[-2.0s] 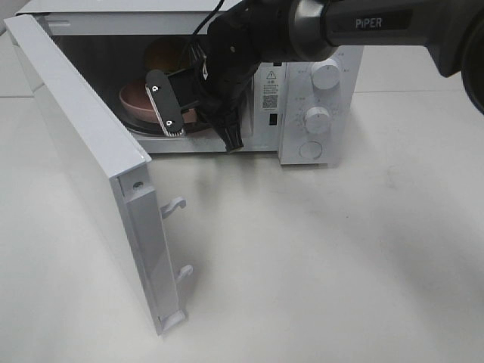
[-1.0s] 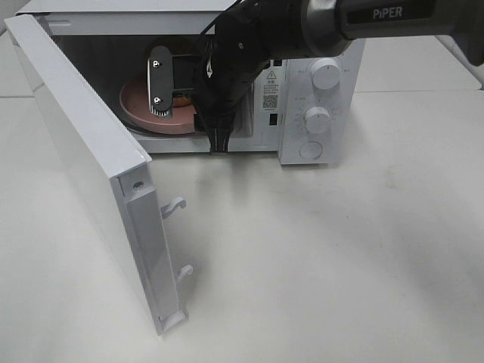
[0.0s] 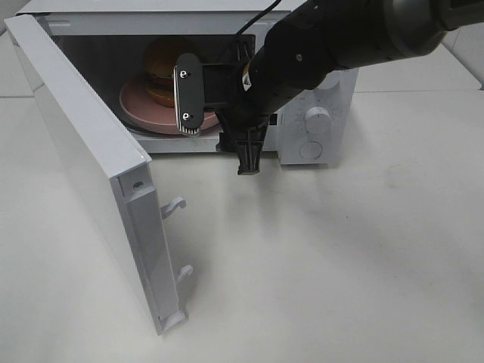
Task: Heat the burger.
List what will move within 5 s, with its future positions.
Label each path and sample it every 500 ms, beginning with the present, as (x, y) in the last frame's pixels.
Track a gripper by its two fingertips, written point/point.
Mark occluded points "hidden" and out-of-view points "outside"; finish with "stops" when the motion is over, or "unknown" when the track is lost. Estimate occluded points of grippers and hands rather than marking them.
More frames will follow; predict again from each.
right gripper: (217, 147)/(219, 110) (237, 162)/(242, 124) (263, 182)/(271, 141) (293, 201)/(305, 156) (328, 204)/(349, 155) (382, 231)/(414, 180) (449, 262)/(465, 208) outside outside outside outside

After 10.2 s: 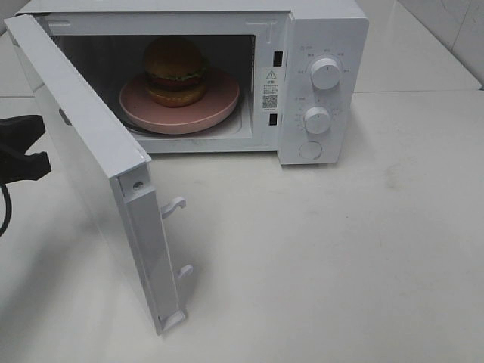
white microwave door: (98, 163) (129, 144) (150, 120) (159, 105) (159, 95) stops
left gripper: (39, 120)/(44, 127) (76, 110)/(80, 117) (128, 94)/(133, 100) (172, 77)/(177, 83) (207, 65)/(212, 69) (230, 66)/(236, 70) (221, 84)/(227, 88) (210, 119)/(217, 123) (187, 174)/(197, 178) (131, 198)/(143, 203) outside

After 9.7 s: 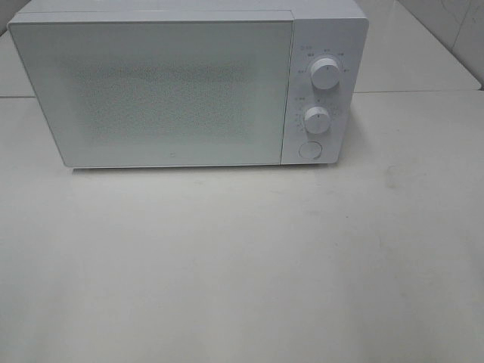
right gripper: outside outside (436, 103)/(477, 98) (403, 105)/(447, 102) (356, 134)/(403, 134) (329, 132)/(377, 134) (307, 123)/(355, 125) (293, 116)/(341, 117) (289, 116)/(337, 117) (300, 117)/(331, 118) (304, 116)/(330, 121)

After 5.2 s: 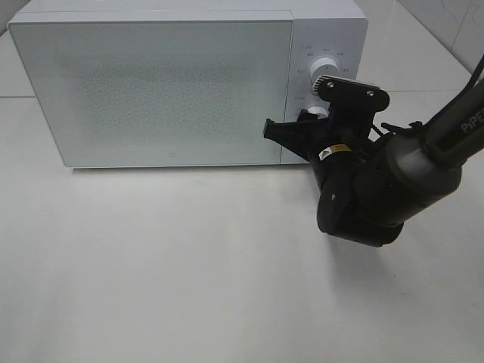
right gripper: (304, 115)/(330, 122) (312, 108)/(322, 130) (318, 106)/(314, 132) (318, 108)/(311, 136) (315, 110)/(310, 144) (313, 113)/(308, 151) (309, 133)/(308, 164) (304, 164)/(310, 181) (310, 189)/(322, 194) (361, 193)/(374, 187) (420, 194)/(436, 186)

